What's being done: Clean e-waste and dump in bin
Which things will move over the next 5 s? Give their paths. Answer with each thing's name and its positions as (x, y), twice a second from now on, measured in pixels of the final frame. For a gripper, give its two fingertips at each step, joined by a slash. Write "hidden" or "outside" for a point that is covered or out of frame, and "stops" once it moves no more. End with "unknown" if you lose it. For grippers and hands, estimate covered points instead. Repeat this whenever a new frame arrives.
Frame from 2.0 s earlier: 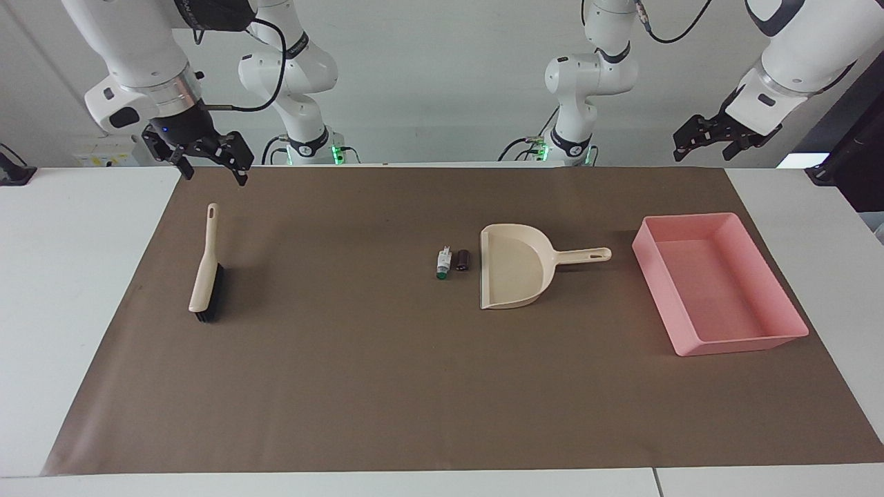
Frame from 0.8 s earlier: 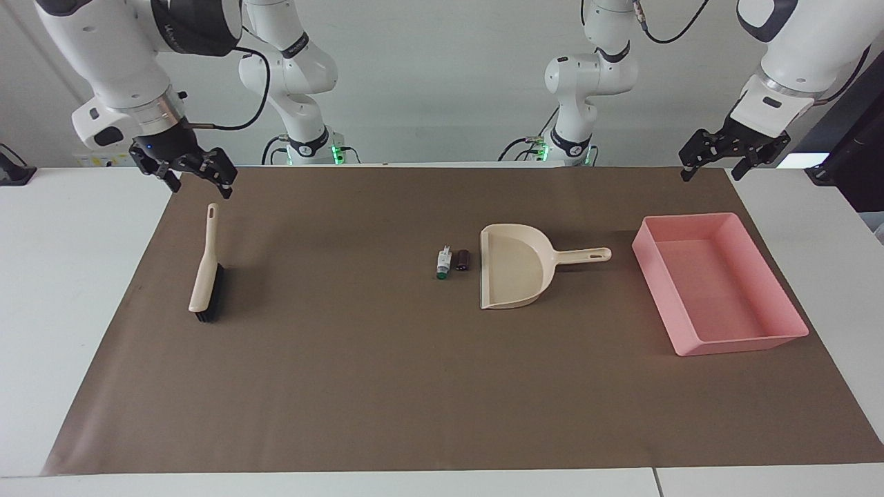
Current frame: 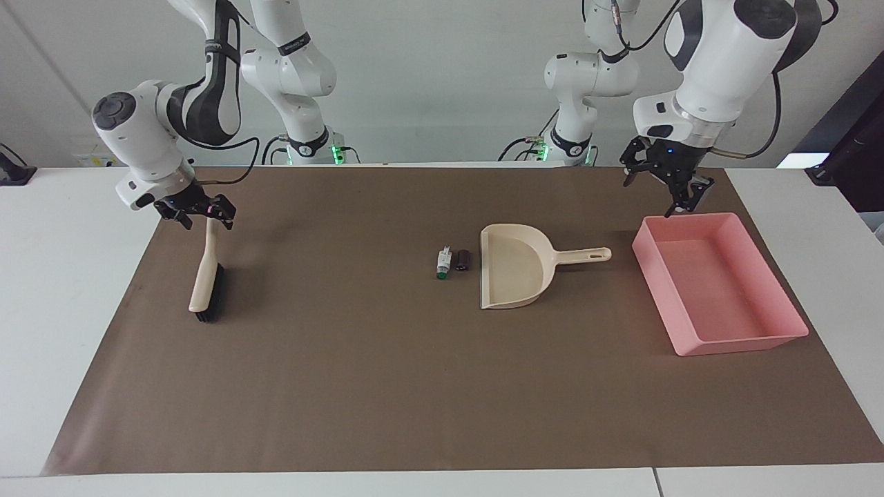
beige hand brush: (207, 273) (207, 273) (207, 273) (207, 273) (207, 273) (207, 273) (207, 273) (215, 272) (263, 259) (347, 236) (404, 224)
robot's left gripper: (631, 184)/(670, 212) (596, 211)/(615, 242) (580, 236)/(590, 266) (566, 241)/(574, 270) (572, 253)/(575, 264) (582, 242)/(585, 253) (582, 239)/(585, 250) (567, 242)/(569, 253) stops
robot's right gripper: (190, 227)/(228, 227) (191, 230)/(227, 230) (195, 230)/(227, 231) (195, 232)/(226, 233) (198, 233)/(227, 235) (199, 233)/(225, 234) (203, 233)/(223, 234) (215, 231)/(226, 231) (263, 216)/(274, 216) (343, 193)/(353, 194) (402, 186)/(412, 186)

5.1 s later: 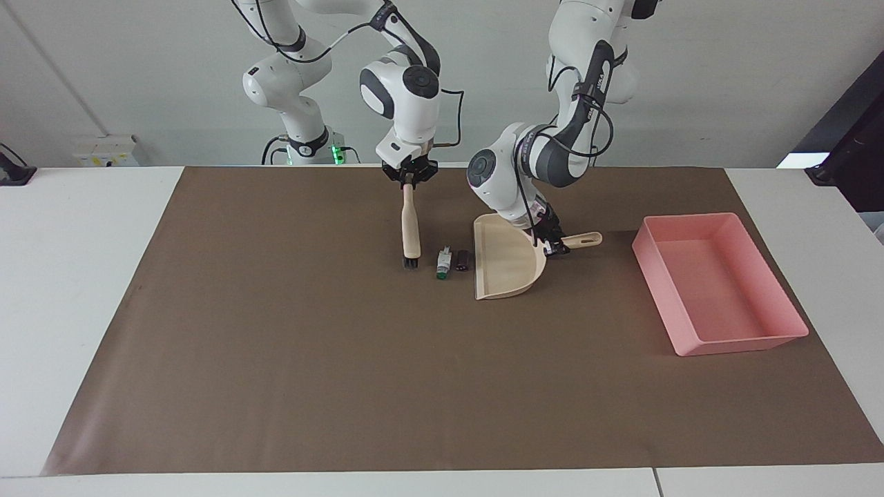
beige hand brush: (410, 224) (421, 240) (468, 235) (498, 233) (457, 213) (338, 238) (249, 269) (217, 279) stops
beige dustpan: (515, 254) (515, 254) (515, 254) (509, 255) (510, 255) (542, 248) (640, 243) (727, 244) (772, 247) (787, 249) (787, 243)
white and green electronic switch: (443, 262) (443, 262) (487, 252) (513, 247) (511, 248) (545, 241) (636, 234) (723, 235) (761, 236) (732, 248) (682, 262)
small black electronic part: (461, 260) (461, 260) (500, 254) (524, 259) (525, 261) (560, 256) (658, 247) (747, 247) (779, 250) (736, 267) (677, 288)
robot's left gripper: (564, 240)/(566, 251) (563, 240)/(565, 251) (562, 240)/(564, 250) (557, 242)/(559, 253) (557, 248)/(560, 259) (593, 242)/(596, 253) (691, 225)/(699, 236) (790, 223)/(800, 234) (854, 217)/(863, 229) (867, 216)/(875, 229) (868, 200)/(875, 214)
robot's right gripper: (404, 188)/(413, 188) (416, 204)/(425, 204) (455, 197)/(464, 195) (480, 192)/(490, 189) (449, 172)/(459, 170) (341, 187)/(352, 188) (235, 233)/(247, 233) (218, 239)/(229, 238) (216, 238)/(227, 237) (216, 239)/(229, 238) (170, 238)/(212, 237)

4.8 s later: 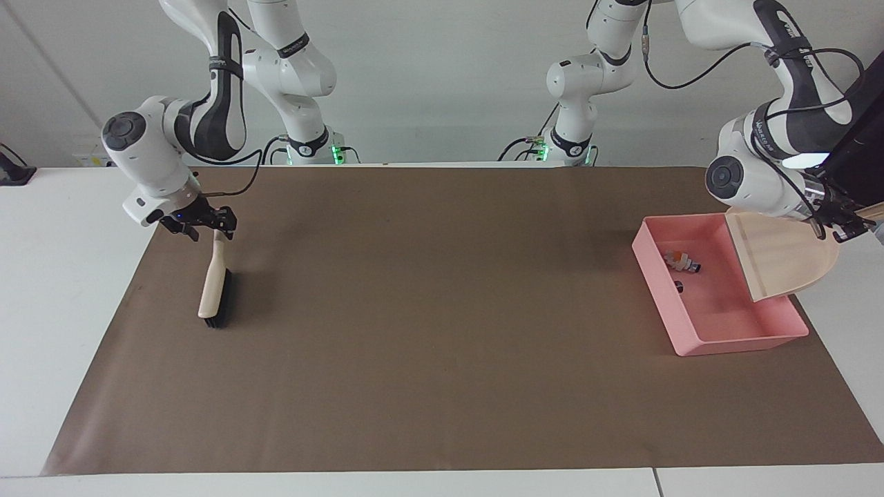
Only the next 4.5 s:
beige dustpan: (787, 247) (787, 236) (715, 231) (601, 239) (535, 249) (515, 258) stops
robot's left gripper: (868, 207)/(875, 220) (872, 187)/(880, 200) (786, 198)/(793, 211) (659, 222)/(663, 233) (585, 234)/(587, 245) (564, 246)/(567, 257) (587, 215)/(608, 241) (623, 214)/(666, 217) (678, 205)/(723, 203) (692, 176)/(739, 174)
robot's right gripper: (195, 239)/(227, 238) (160, 215)/(206, 218) (140, 182)/(189, 191) (157, 185)/(207, 193) (180, 184)/(230, 193) (180, 184)/(229, 193) (180, 182)/(229, 190) (171, 182)/(220, 191) (172, 183)/(222, 190) (178, 183)/(227, 188)

